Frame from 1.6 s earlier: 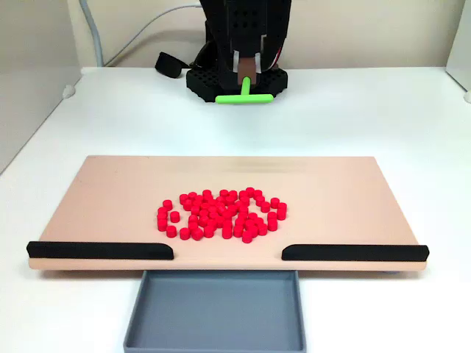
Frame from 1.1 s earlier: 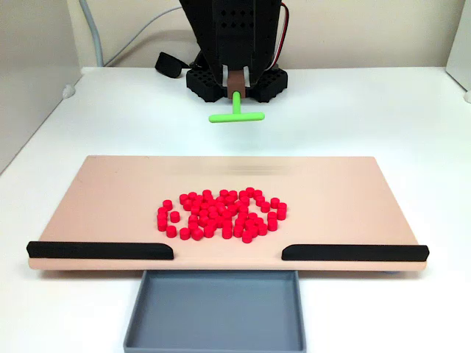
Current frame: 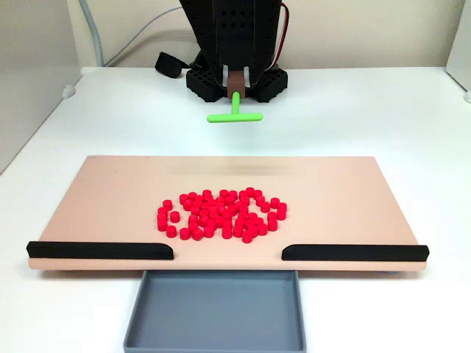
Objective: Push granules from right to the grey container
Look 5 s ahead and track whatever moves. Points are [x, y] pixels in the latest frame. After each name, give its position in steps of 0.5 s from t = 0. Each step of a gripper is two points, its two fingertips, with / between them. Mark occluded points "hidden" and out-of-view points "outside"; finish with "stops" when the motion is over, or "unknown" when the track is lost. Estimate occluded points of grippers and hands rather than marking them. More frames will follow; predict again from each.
green T-shaped pusher with brown handle: [235, 101] [237, 101] [239, 101] [229, 100] [176, 96] [148, 125] [131, 146] [120, 167] [112, 185] [115, 194] [114, 202]
gripper: [225, 78]/[236, 78] [225, 77]/[236, 78] [230, 78]/[240, 78] [212, 75]/[223, 74] [155, 76]/[166, 74] [118, 109]/[128, 105] [97, 139]/[104, 133] [74, 158]/[82, 152] [80, 182]/[87, 176] [78, 192]/[85, 185] [77, 197]/[84, 190]

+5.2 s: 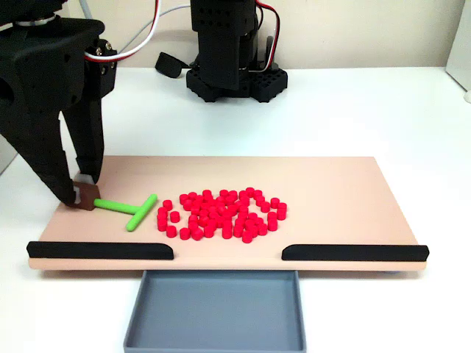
green T-shaped pusher with brown handle: [111, 205] [113, 206] [116, 207] [122, 207] [127, 208] [132, 209] [139, 210] [139, 210] [140, 210] [142, 211] [145, 212]
gripper: [74, 200]/[81, 194] [75, 203]/[82, 196] [79, 204]/[86, 197] [81, 204]/[88, 197] [88, 206]/[94, 199] [95, 208]/[101, 200] [100, 209]/[106, 202] [100, 209]/[106, 202] [100, 209]/[106, 202] stops

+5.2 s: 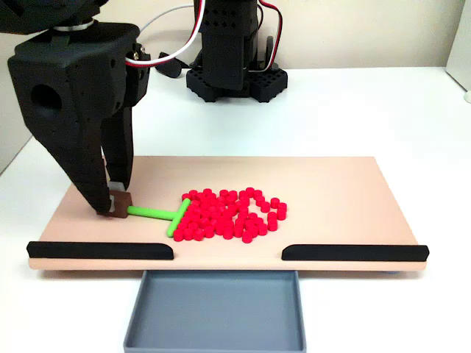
green T-shaped pusher with brown handle: [146, 212] [146, 212] [147, 212] [148, 214] [149, 217] [149, 218] [156, 219] [158, 219] [157, 217] [147, 208] [161, 146]
gripper: [107, 210]/[113, 203] [107, 210]/[113, 203] [107, 210]/[113, 203] [110, 215]/[116, 208] [108, 218]/[114, 210] [112, 219]/[117, 211] [119, 220]/[125, 213] [120, 220]/[125, 212] [124, 220]/[129, 213] [117, 216]/[122, 209] [107, 135]/[118, 132]

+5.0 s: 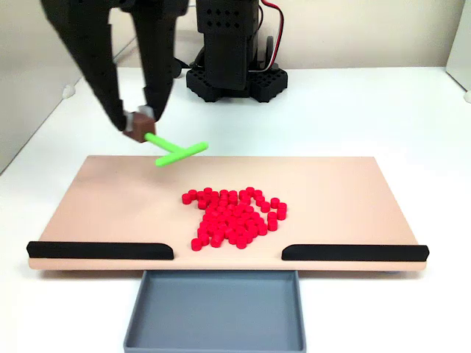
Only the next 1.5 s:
green T-shaped pusher with brown handle: [162, 141] [224, 118] [235, 113] [255, 106]
gripper: [116, 131]/[127, 127] [213, 98]/[224, 98] [225, 90]/[236, 90] [248, 84]/[258, 84]

